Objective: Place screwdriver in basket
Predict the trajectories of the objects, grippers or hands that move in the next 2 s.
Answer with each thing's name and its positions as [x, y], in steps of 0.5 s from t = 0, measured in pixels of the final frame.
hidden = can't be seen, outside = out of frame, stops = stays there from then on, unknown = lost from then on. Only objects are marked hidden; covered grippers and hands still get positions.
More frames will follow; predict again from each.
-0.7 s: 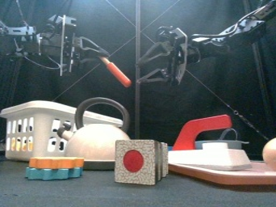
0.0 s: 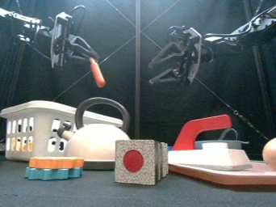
screwdriver with red handle: [97, 72] [81, 97] [74, 116] [77, 121] hidden
robot's left gripper: [86, 55] [76, 78] [76, 98] [79, 98] [78, 99]
robot's right gripper: [160, 69] [169, 66] stops

